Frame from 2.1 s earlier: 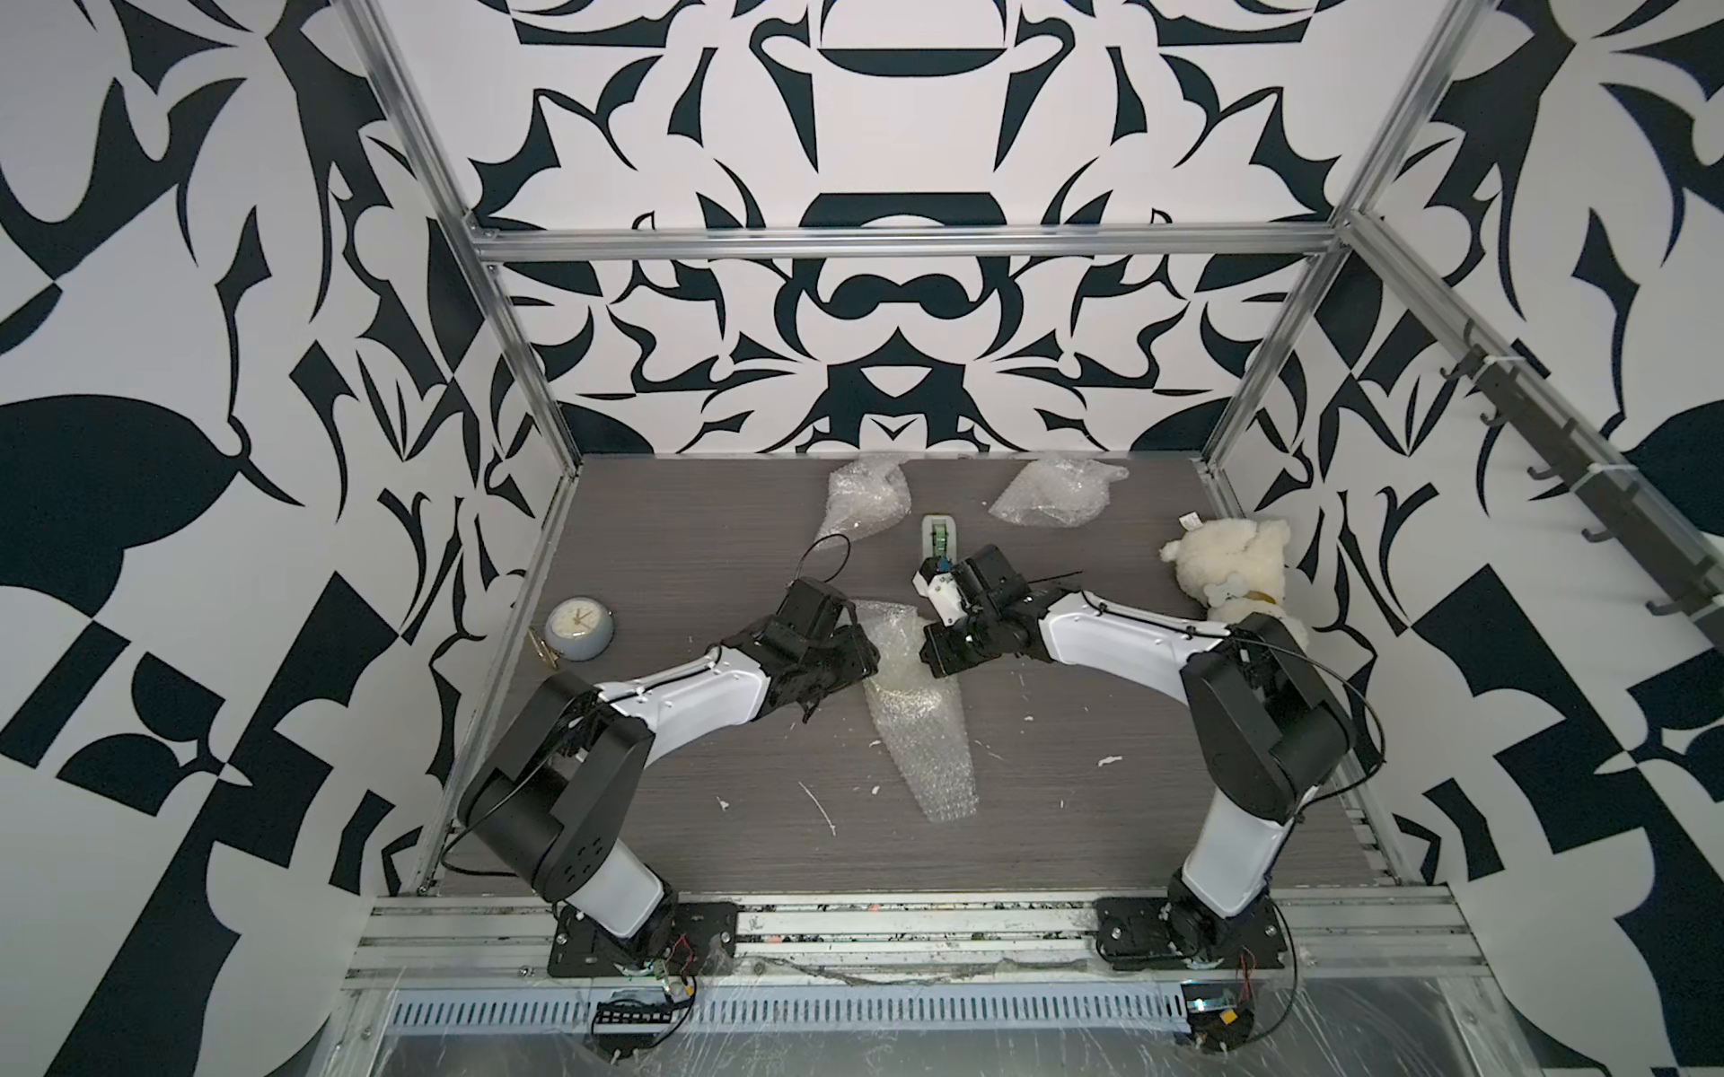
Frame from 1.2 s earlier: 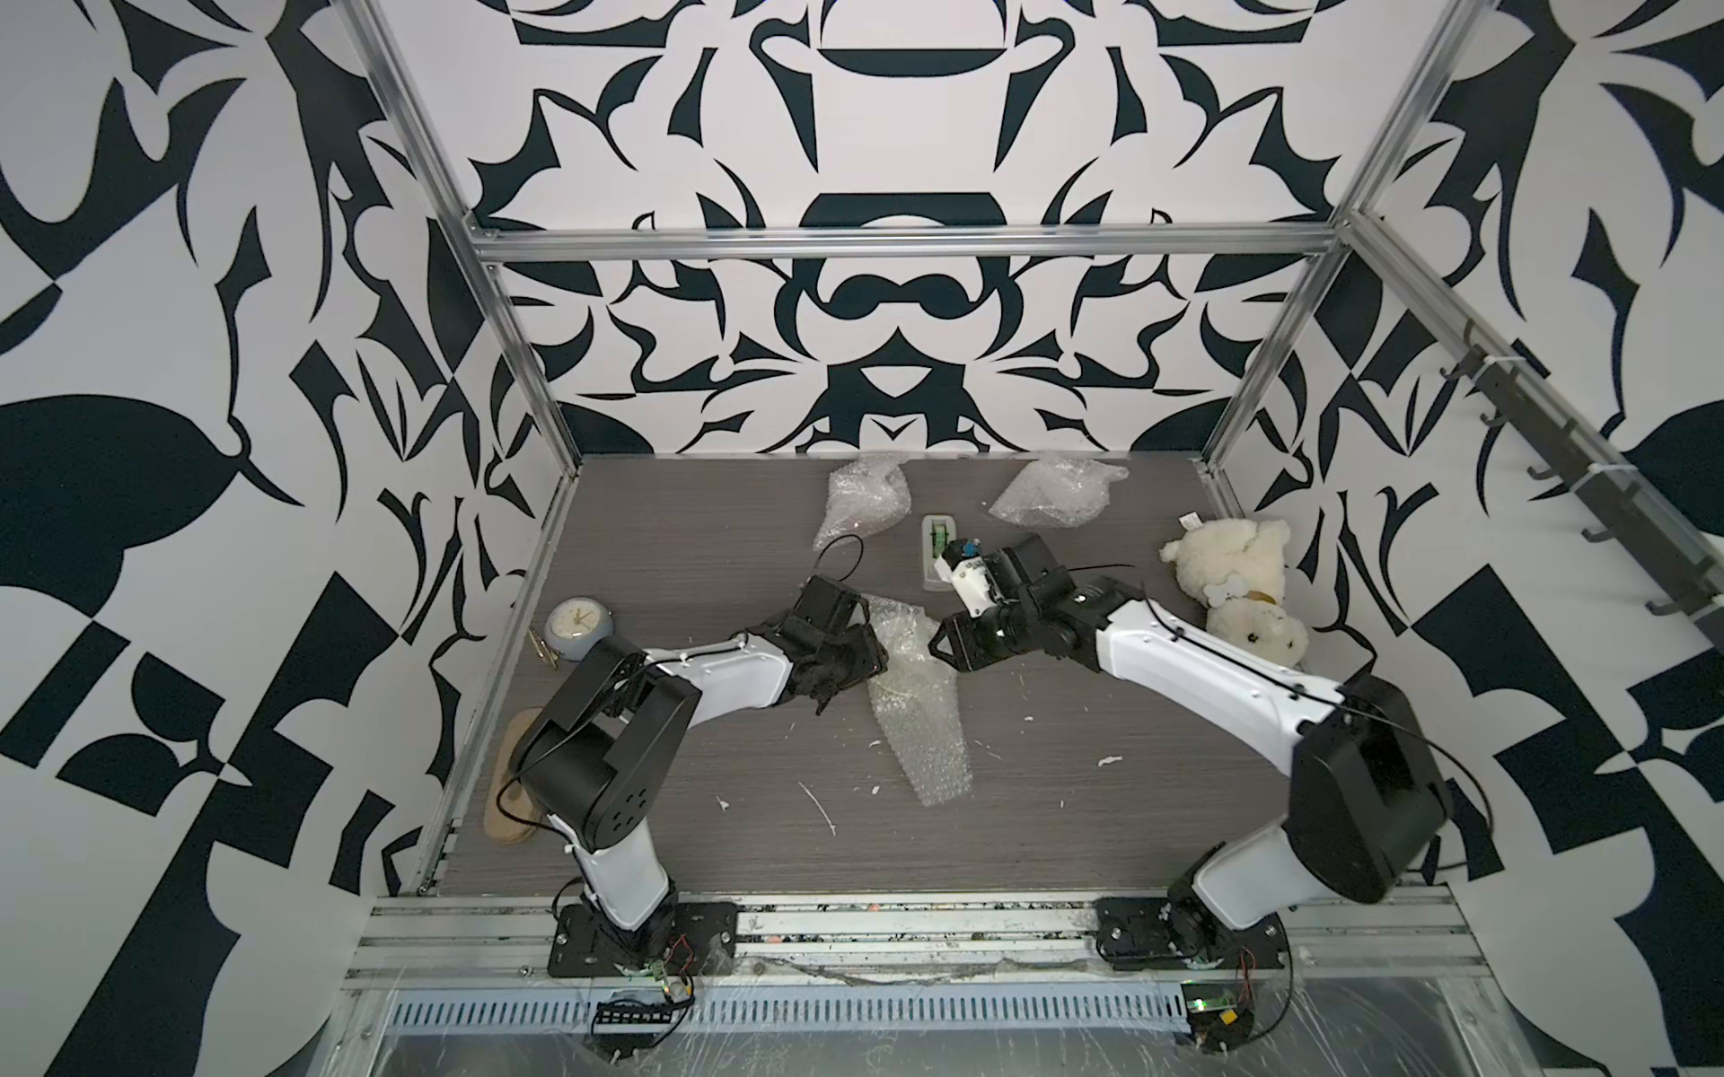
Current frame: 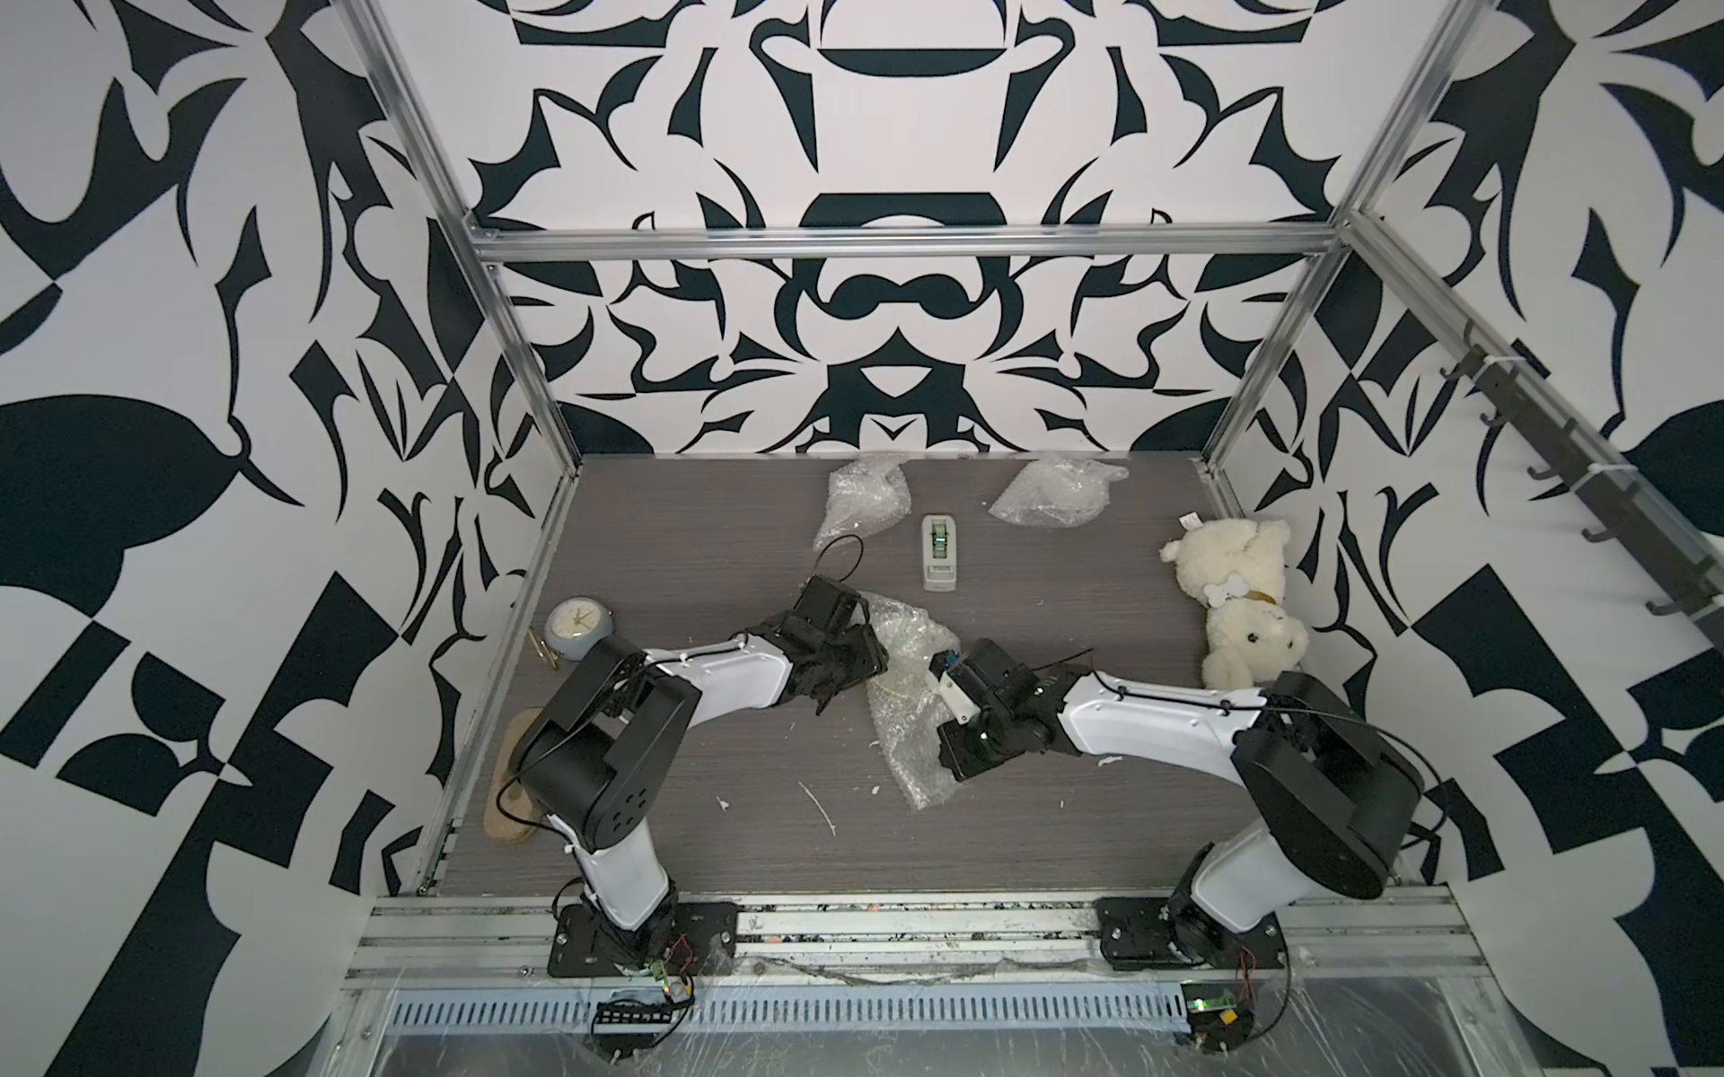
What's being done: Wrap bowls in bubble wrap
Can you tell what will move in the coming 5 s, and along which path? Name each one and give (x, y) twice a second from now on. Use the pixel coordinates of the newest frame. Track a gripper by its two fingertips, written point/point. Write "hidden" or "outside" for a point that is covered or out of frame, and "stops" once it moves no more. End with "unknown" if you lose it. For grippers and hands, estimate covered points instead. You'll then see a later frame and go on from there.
bubble wrap sheet: (913, 697) (919, 676) (919, 660) (919, 654) (919, 649) (919, 644) (921, 647) (918, 644) (917, 639) (919, 652) (920, 668)
robot's left gripper: (852, 673)/(886, 656) (852, 673)/(885, 656) (856, 674)/(888, 660) (871, 674)/(889, 668) (876, 673)/(894, 670) (866, 664)/(885, 663) (868, 651)/(888, 650) (875, 656)/(894, 655) (876, 650)/(892, 646) (890, 663)/(902, 658) (880, 683)/(893, 680)
robot's right gripper: (942, 761)/(947, 760) (949, 708)/(949, 708) (934, 670)/(934, 670) (951, 665)/(951, 665) (931, 645)/(931, 645) (913, 649)/(913, 649) (924, 668)/(924, 668) (909, 655)/(909, 655) (907, 650)/(907, 650) (931, 666)/(931, 666) (938, 685)/(943, 685)

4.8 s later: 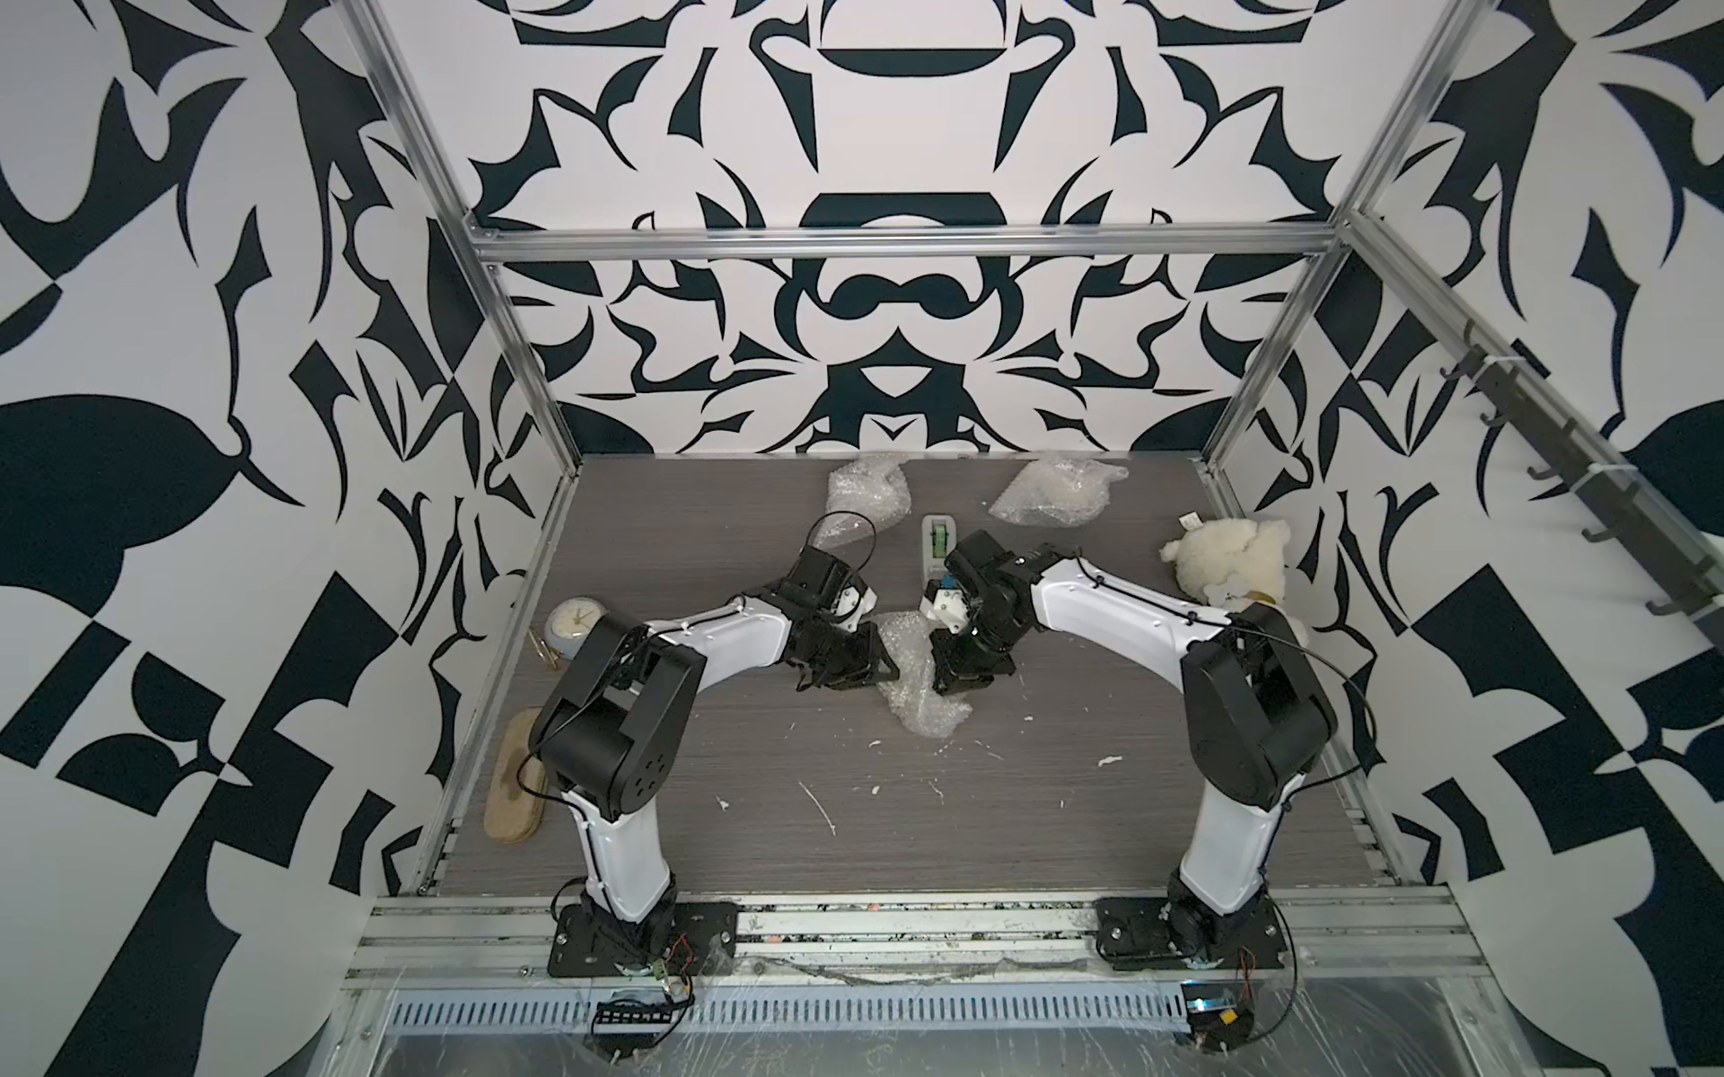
bubble wrap sheet: (919, 670) (923, 666) (926, 670) (923, 671) (921, 674) (919, 676) (921, 673) (924, 654) (929, 644) stops
robot's right gripper: (935, 692)/(938, 692) (954, 672)/(961, 671) (978, 668)/(994, 665) (963, 717)/(996, 704) (943, 750)/(980, 748) (921, 733)/(954, 741) (946, 731)/(946, 731) (937, 683)/(938, 683) (938, 679)/(938, 679) (935, 668)/(935, 669) (932, 667)/(933, 667)

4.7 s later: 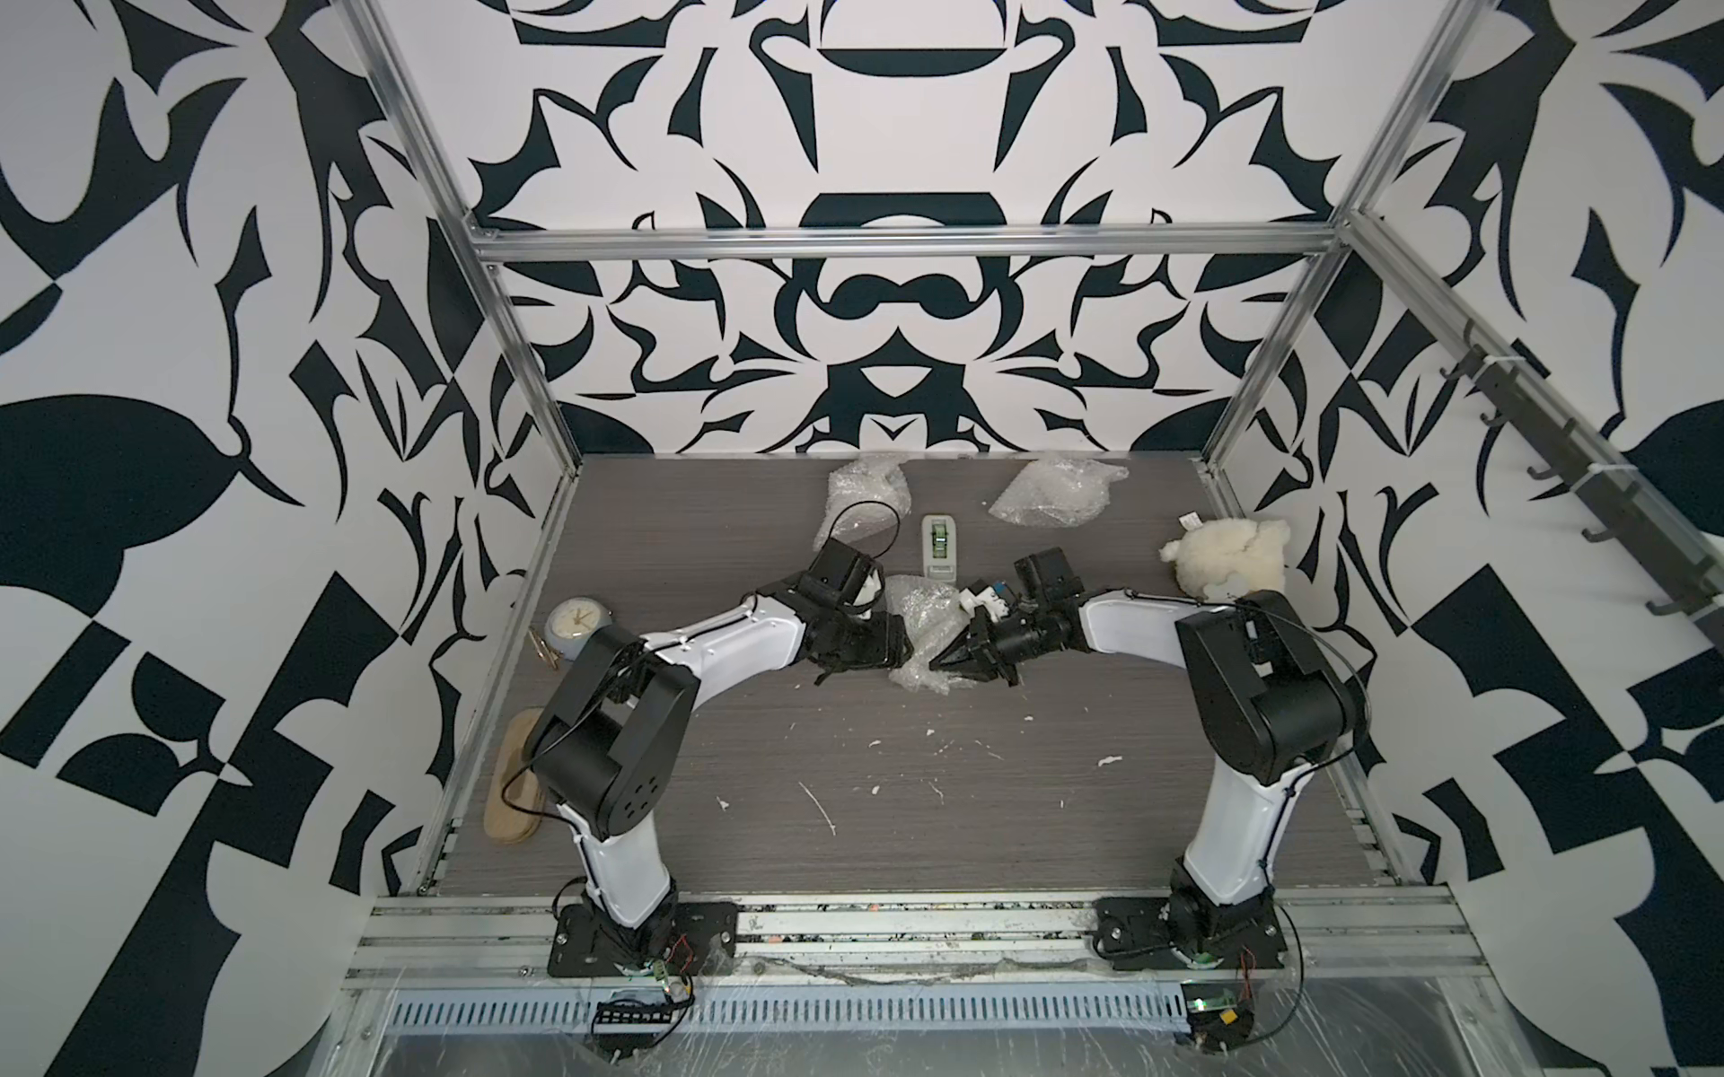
robot's right gripper: (933, 667)/(933, 667) (932, 665)/(932, 665) (931, 663)/(932, 664) (940, 645)/(950, 656) (960, 629)/(964, 630) (942, 686)/(943, 686) (938, 646)/(939, 646) (934, 655)/(934, 655) (933, 653)/(934, 653) (935, 648)/(938, 649) (985, 586)/(996, 591)

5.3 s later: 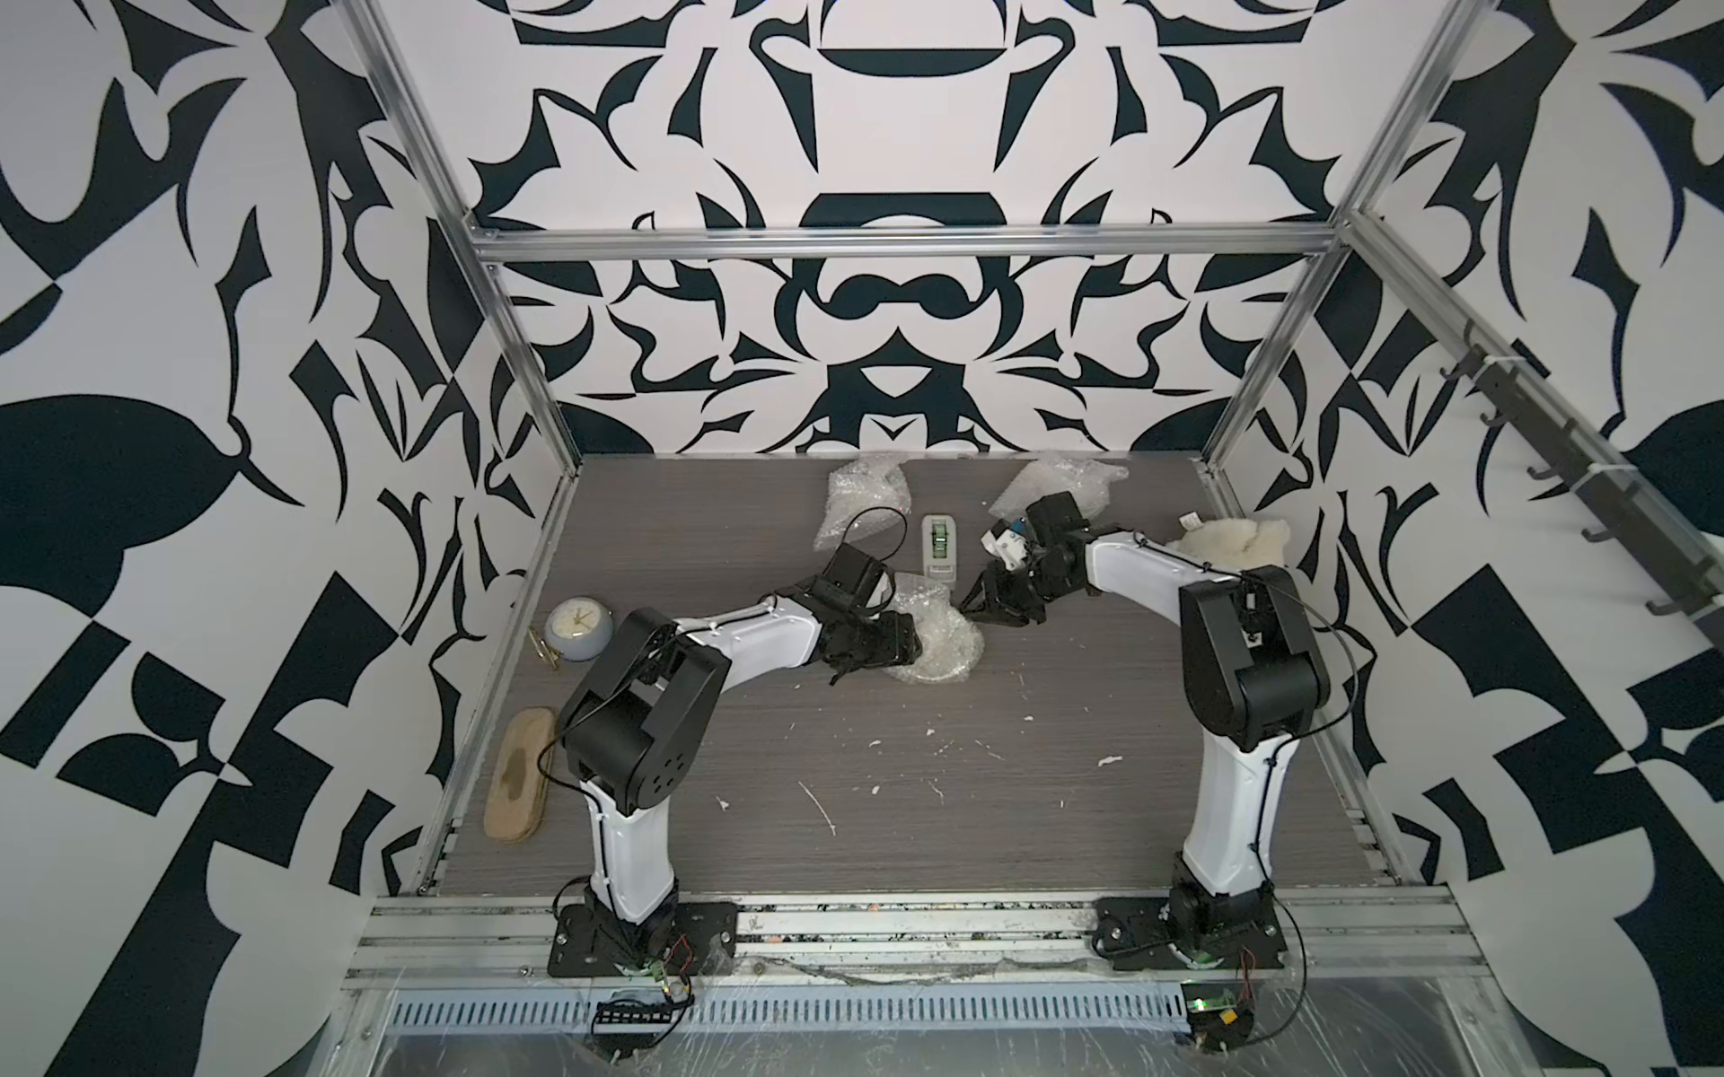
bubble wrap sheet: (935, 633) (904, 640) stops
cream bowl: (937, 638) (907, 648) stops
robot's left gripper: (875, 655)/(918, 648) (839, 674)/(882, 663) stops
robot's right gripper: (957, 613)/(970, 618) (908, 626)/(920, 630) (935, 599)/(948, 604) (951, 551)/(962, 558) (947, 553)/(958, 559) (944, 553)/(955, 559) (943, 557)/(954, 563) (937, 550)/(949, 557) (931, 555)/(942, 563) stops

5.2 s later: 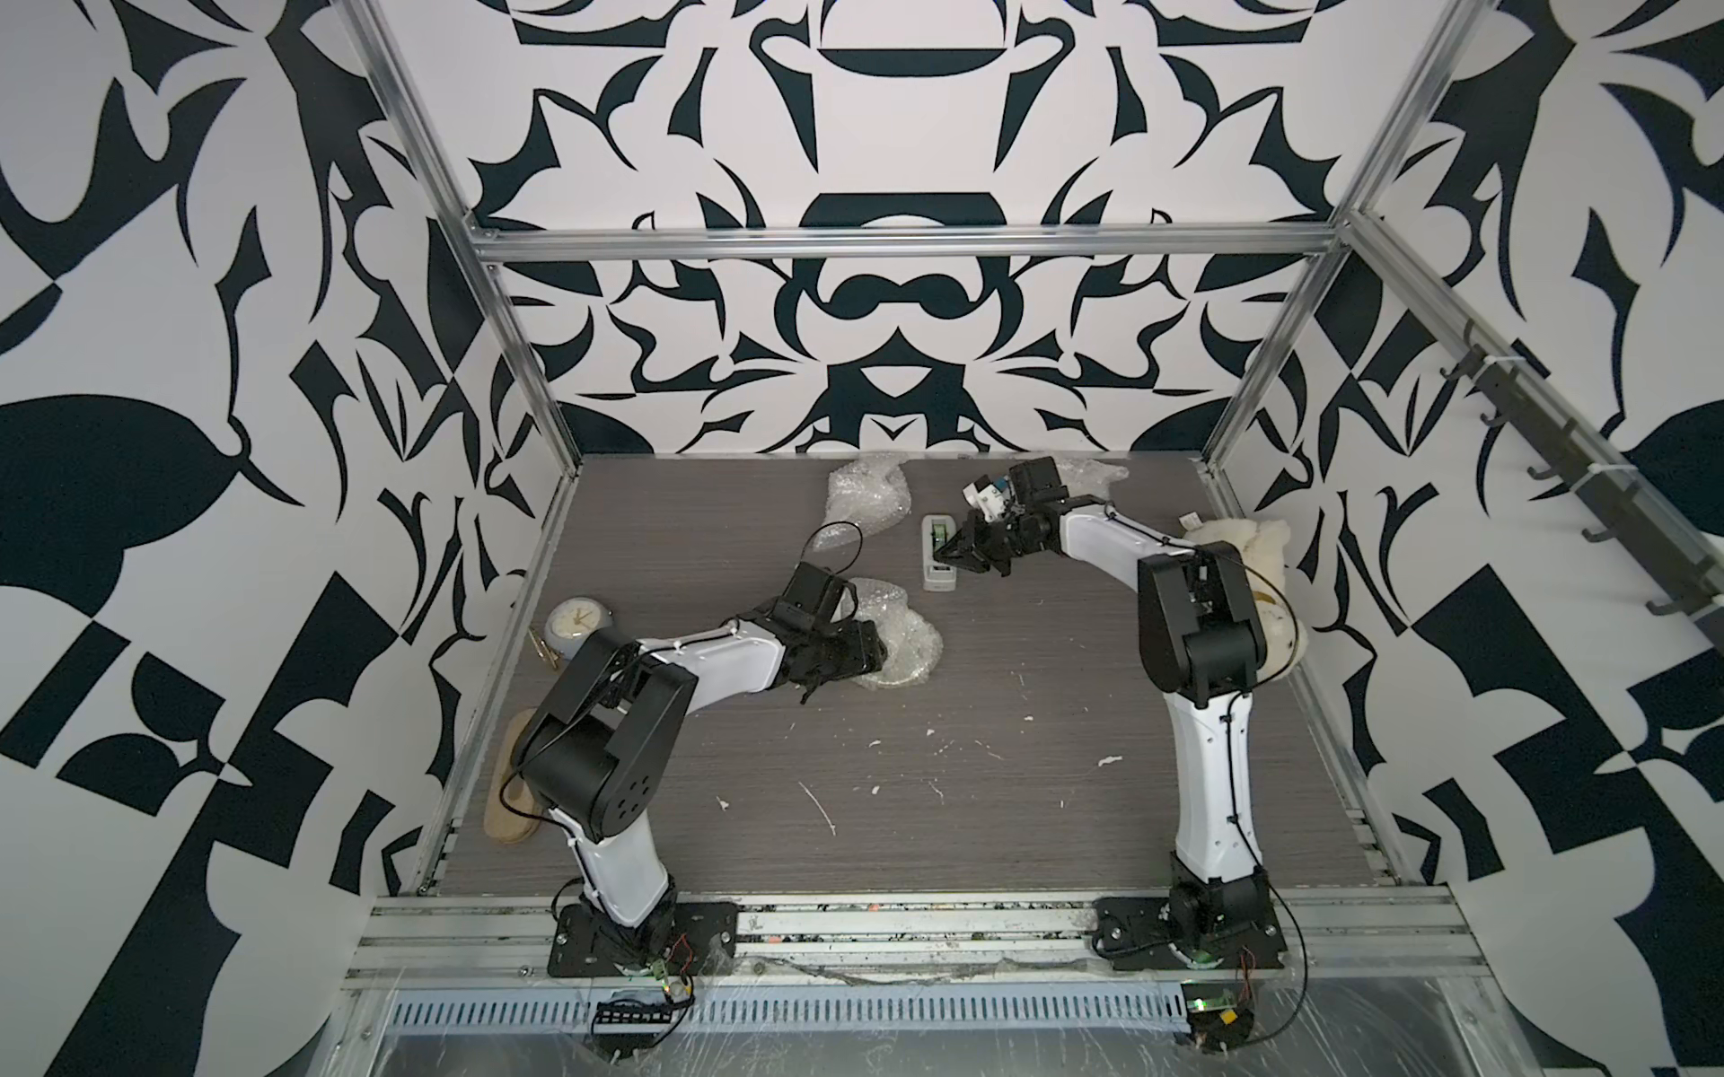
robot's right gripper: (933, 557)/(933, 557) (930, 597)/(930, 597) (937, 623)/(937, 623) (963, 624)/(963, 624) (955, 629)/(955, 629) (934, 634)/(934, 634) (958, 635)/(958, 635) (971, 653)/(971, 653) (946, 625)/(946, 625) (905, 642)/(905, 642) (895, 618)/(895, 618)

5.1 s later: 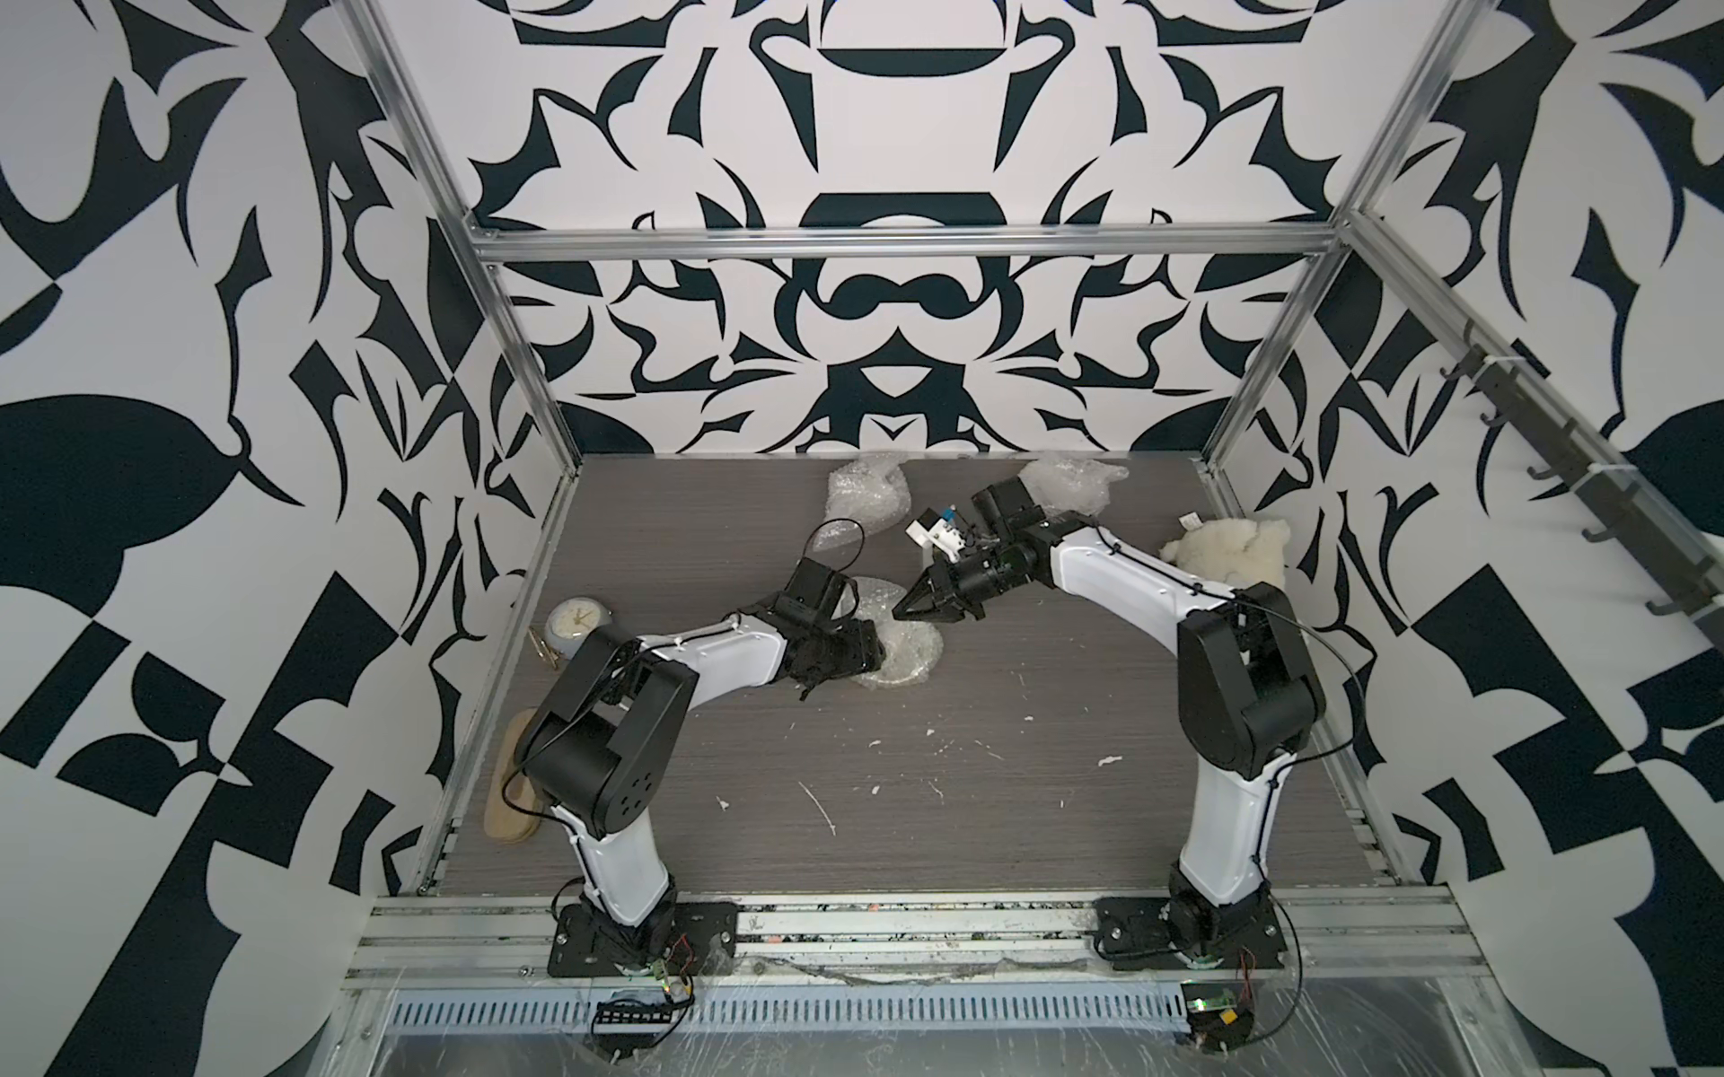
robot's left gripper: (839, 665)/(881, 654) (839, 665)/(881, 654) (839, 665)/(881, 654) (834, 665)/(878, 654) (837, 638)/(872, 628) (888, 635)/(895, 631) (899, 634)/(904, 632) stops
robot's right gripper: (893, 616)/(893, 616) (903, 656)/(903, 656) (909, 674)/(909, 674) (909, 675)/(909, 675) (909, 676)/(909, 676) (909, 676)/(909, 676) (909, 676)/(909, 676) (904, 668)/(910, 671) (913, 668)/(929, 675) (940, 669)/(953, 674) (926, 667)/(939, 672)

